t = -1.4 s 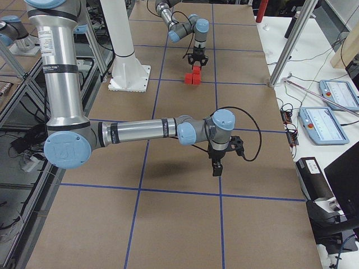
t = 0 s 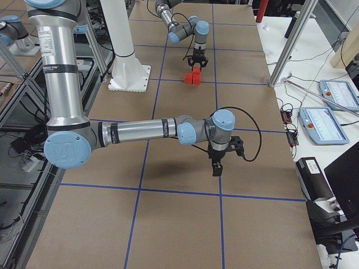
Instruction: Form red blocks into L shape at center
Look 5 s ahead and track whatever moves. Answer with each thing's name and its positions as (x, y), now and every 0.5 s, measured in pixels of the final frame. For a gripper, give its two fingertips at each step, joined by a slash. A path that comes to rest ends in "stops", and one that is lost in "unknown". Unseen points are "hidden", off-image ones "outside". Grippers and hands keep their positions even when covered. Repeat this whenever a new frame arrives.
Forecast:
robot's left gripper: (200, 72)/(193, 72) (200, 73)/(193, 72) (200, 73)/(193, 72) (200, 74)/(193, 73) (200, 74)/(193, 73) (200, 74)/(192, 73) (201, 73)/(191, 72) (204, 71)/(192, 70) (214, 58)/(203, 58) (224, 31)/(214, 34) (215, 2)/(209, 7)

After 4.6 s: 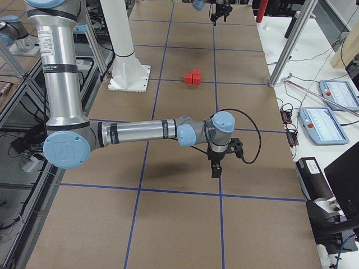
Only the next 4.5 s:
robot's left gripper: (224, 23)/(214, 27) outside/(206, 3) outside stops
robot's right gripper: (210, 161)/(214, 177) (210, 161)/(214, 178) (211, 162)/(215, 178) (212, 161)/(215, 178) (214, 164)/(218, 182) (205, 175)/(208, 194) (202, 178)/(205, 197) stops

